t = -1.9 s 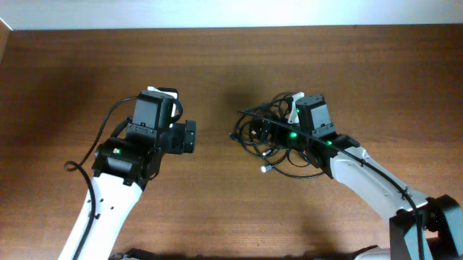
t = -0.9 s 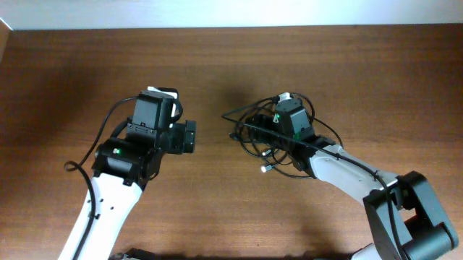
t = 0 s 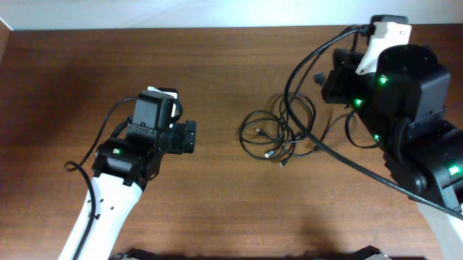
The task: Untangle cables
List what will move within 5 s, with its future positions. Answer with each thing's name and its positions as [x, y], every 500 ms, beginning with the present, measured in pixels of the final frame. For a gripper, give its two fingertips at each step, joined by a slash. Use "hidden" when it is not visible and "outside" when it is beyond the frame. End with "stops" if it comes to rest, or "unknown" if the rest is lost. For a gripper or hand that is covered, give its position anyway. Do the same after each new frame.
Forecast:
long black cable: [304, 119] [315, 130] [326, 134] [329, 134] [329, 134] [329, 134] [328, 132] [324, 99] [343, 97] [374, 117] [405, 138]
black USB cable: [279, 131] [282, 129] [284, 129] [284, 129] [284, 129] [284, 129] [284, 130] [289, 123] [292, 119] stops
black USB cable: [275, 134] [279, 134] [280, 134] [280, 134] [280, 134] [280, 134] [280, 134] [286, 128] [289, 124] stops
robot's right gripper: [338, 52]/[338, 52] [410, 59]/[410, 59] [372, 90]/[388, 94] [311, 65]/[344, 79] [280, 76]/[305, 93] [286, 78]/[306, 92] [296, 91]/[296, 91] [322, 25]/[322, 25] [356, 4]/[356, 4] outside [460, 20]/[460, 20]

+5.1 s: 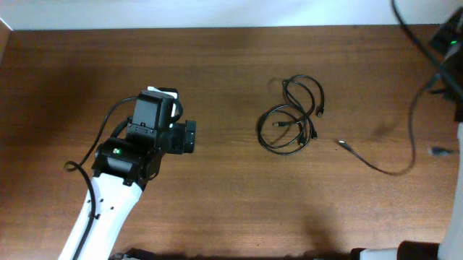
long black cable: [409, 141] [423, 182] [420, 180] [432, 172] [438, 173] [444, 174] [452, 176] [458, 176] [457, 172] stops
robot's right gripper: outside outside outside outside [421, 143]/[448, 170] [409, 140]/[431, 166] [452, 157]/outside outside [381, 74]/[417, 89] [283, 116]/[315, 114] [281, 135]/[298, 136]

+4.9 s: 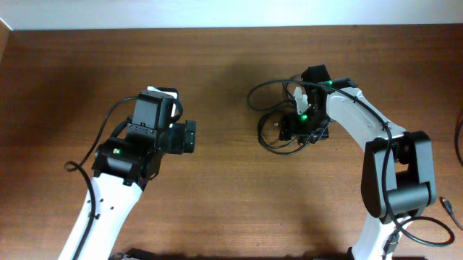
black USB cable: [292, 118] [288, 103] [284, 84] [281, 64] [283, 64] [285, 65] [291, 63] [302, 60] [314, 56] [358, 68] [423, 90]
black USB cable: [289, 123] [284, 116] [277, 103] [266, 84] [270, 87] [273, 91] [267, 92] [249, 92] [230, 92] [201, 107] [165, 130]
robot's left gripper: [148, 125]/[188, 129] [148, 125]/[188, 129] [148, 125]/[188, 129] [148, 125]/[188, 129] [148, 125]/[188, 129] [193, 125]/[227, 133] [271, 136]/[293, 156] [283, 125]/[303, 147] [261, 130]/[261, 130] [146, 115]/[146, 115] [178, 118]/[178, 118]
robot's right gripper: [280, 137]/[303, 138] [290, 128]/[290, 128] [277, 27]/[277, 27] [300, 33]/[300, 33] [289, 35]/[289, 35] [291, 38]/[291, 38] [326, 22]/[326, 22] [335, 24]/[335, 24] [344, 26]/[344, 26] [396, 38]/[396, 38] [438, 40]/[438, 40]

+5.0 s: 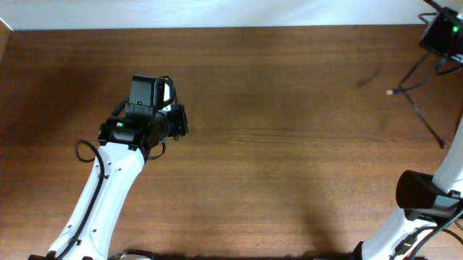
black USB cable: [423, 90] [432, 101] [425, 109] [414, 117] stops
black USB cable: [165, 130] [170, 131] [172, 131] [173, 131] [230, 97] [249, 84] [289, 72] [339, 58] [372, 52] stops
robot's left gripper: [178, 118]/[178, 118] [187, 119]/[187, 119] [187, 119]/[187, 119] [188, 119]/[188, 119] [239, 111]/[239, 111] [240, 108]/[240, 108] [243, 104]/[243, 105] [231, 91]/[253, 124] stops
robot's right gripper: [438, 40]/[438, 40] outside [453, 64]/outside [416, 60]/[444, 78] [311, 53]/[328, 66] [252, 65]/[273, 82] [249, 82]/[249, 82] [334, 32]/[334, 32] [434, 28]/[434, 29] [386, 43]/[386, 43] [372, 59]/[381, 63]

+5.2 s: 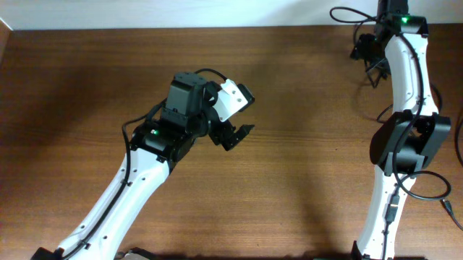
black USB cable: [373, 58] [369, 57] [366, 57] stops
robot's left gripper: [231, 94]/[253, 126] [231, 94]/[253, 126] [231, 94]/[253, 126] [231, 94]/[253, 126] [231, 94]/[253, 126] [231, 94]/[253, 126] [231, 94]/[253, 126] [231, 94]/[253, 126] [216, 123]/[239, 157] [189, 147]/[219, 173] [172, 156]/[205, 174]
robot's right gripper: [358, 56]/[385, 66] [360, 36]/[395, 48] [324, 50]/[366, 52] [315, 53]/[358, 53] stops

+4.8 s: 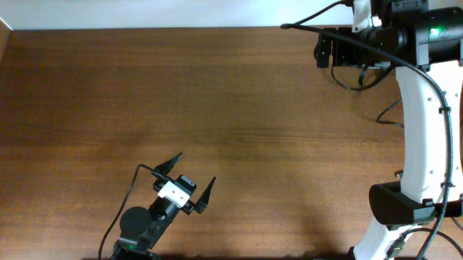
robot's left gripper: [182, 154]/[214, 177] [156, 154]/[193, 167] [139, 156]/[177, 160] stops
robot's right gripper: [315, 53]/[358, 53] [315, 53]/[358, 53] [315, 53]/[358, 53] [315, 53]/[358, 53] [315, 53]/[358, 53] [315, 53]/[358, 53] [315, 48]/[357, 49] [321, 46]/[364, 46] [309, 97]/[346, 94] [311, 134]/[346, 125] [315, 157]/[349, 149]

